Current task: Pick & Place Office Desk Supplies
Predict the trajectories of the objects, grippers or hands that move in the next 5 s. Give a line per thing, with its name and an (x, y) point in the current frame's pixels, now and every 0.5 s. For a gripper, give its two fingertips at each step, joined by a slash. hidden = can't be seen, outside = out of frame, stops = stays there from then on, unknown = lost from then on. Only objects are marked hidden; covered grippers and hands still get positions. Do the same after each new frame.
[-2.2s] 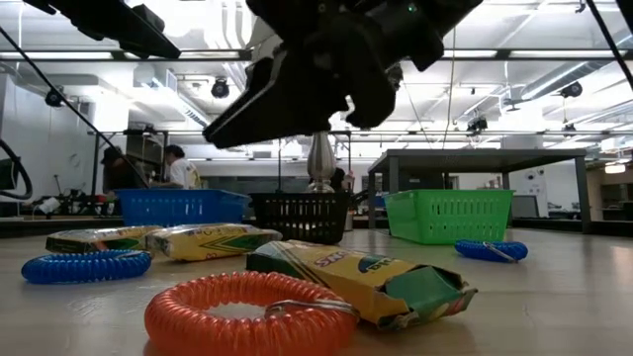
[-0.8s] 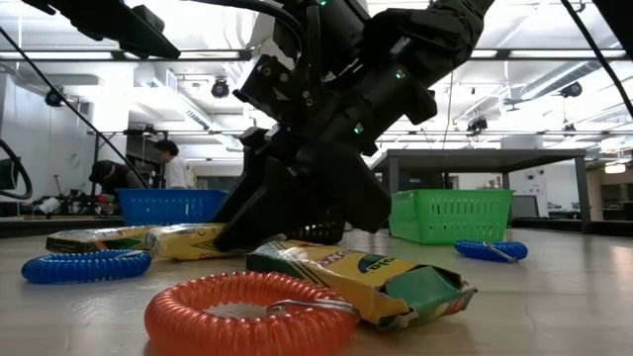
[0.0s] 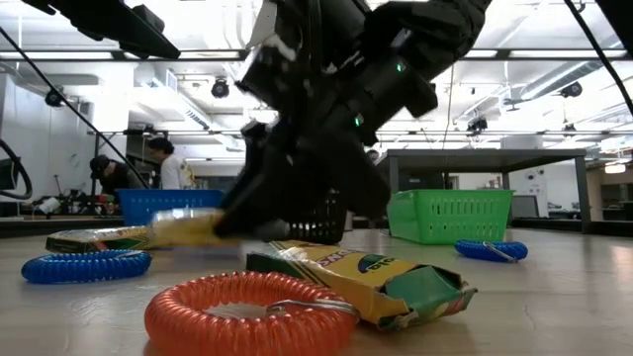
yellow crayon box: (218, 226) (248, 209) (278, 191) (303, 184) (308, 202) (309, 204) hidden hidden hidden hidden hidden
robot's right gripper: (216, 228)/(212, 220) (240, 120)/(243, 123) (278, 109)/(288, 116) (293, 179)/(305, 185) (297, 198)/(310, 204) (294, 197)/(313, 205) (292, 194)/(315, 203) (278, 132)/(297, 151) (304, 112)/(335, 145) (330, 85)/(377, 127) (314, 132)/(386, 181)

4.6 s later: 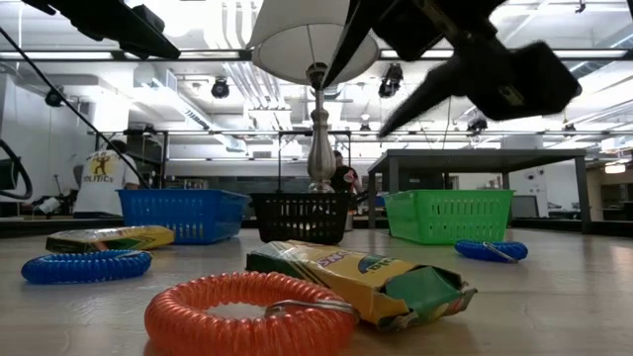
yellow crayon box with torn green flap: (358, 283) (358, 283) (358, 283) (358, 283) (358, 283) (357, 282) (357, 281) (356, 280) (355, 277) (346, 259) (324, 186)
robot's right gripper: (328, 93)/(378, 137) (304, 139)/(379, 188) (281, 197)/(379, 232) (274, 225)/(361, 244) (277, 229)/(360, 247) (288, 260)/(369, 273) (284, 266)/(362, 279) (282, 264)/(341, 276) (290, 264)/(333, 273) (287, 251)/(328, 260) (284, 181)/(314, 192)

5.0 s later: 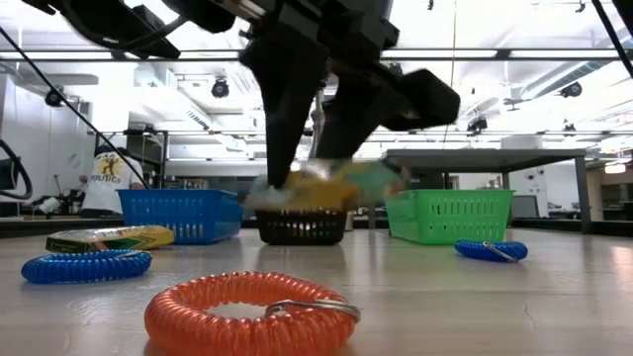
yellow crayon box with torn green flap: (324, 186) (323, 134) (309, 147) (304, 173) (308, 199) hidden hidden hidden hidden hidden hidden
black plastic basket: (301, 218) (301, 218) (301, 218) (301, 218) (306, 218) (312, 218) stops
robot's right gripper: (284, 181)/(314, 192) (306, 129)/(326, 135) (294, 136)/(310, 139) (291, 167)/(305, 171) (291, 200)/(308, 205) (295, 209)/(313, 213) (283, 200)/(308, 206) (271, 169)/(295, 177) (255, 147)/(277, 151) (272, 133)/(293, 138) (307, 61)/(319, 75)

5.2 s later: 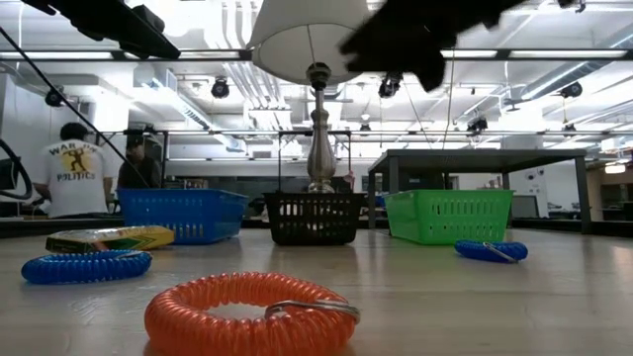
robot's left gripper: (179, 56)/(165, 47) (179, 56)/(165, 48) (179, 56)/(165, 47) (179, 56)/(165, 47) (199, 10)/outside (200, 35)/(196, 14) (178, 79)/(188, 58) (146, 115)/(171, 97) (93, 175)/(127, 166) (97, 203)/(131, 199) (93, 226)/(126, 225)
robot's right gripper: (342, 51)/(347, 66) (415, 59)/(418, 72) (417, 69)/(420, 81) stops

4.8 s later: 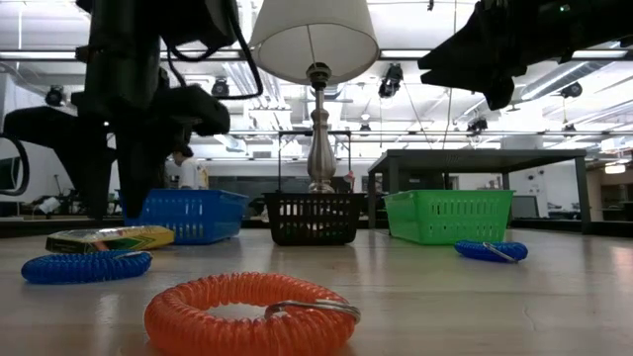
robot's left gripper: (98, 216)/(130, 214) (104, 227)/(137, 225) (111, 239)/(143, 236) (111, 240)/(138, 238) (113, 233)/(135, 230) (147, 165)/(167, 156) (142, 179)/(166, 170) (130, 183)/(179, 165) (96, 240)/(145, 235) (93, 248)/(137, 244) (108, 248)/(134, 244)

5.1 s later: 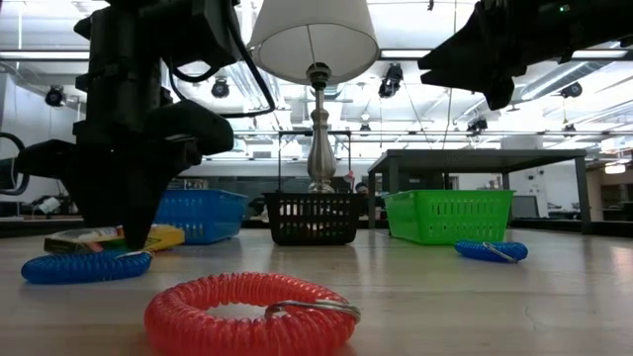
yellow crayon box: (114, 240) (117, 209) (185, 151) (259, 111) (284, 122) (297, 148) (310, 174) (315, 187) (315, 190) (315, 193) hidden
robot's left gripper: (109, 247)/(133, 244) (113, 221)/(137, 215) (192, 143)/(211, 132) (259, 120)/(273, 106) (293, 134)/(307, 119) (312, 180)/(327, 165) (317, 186)/(332, 173) (304, 196)/(321, 184) (303, 197)/(319, 186) (299, 200)/(320, 185) (294, 201)/(327, 176)

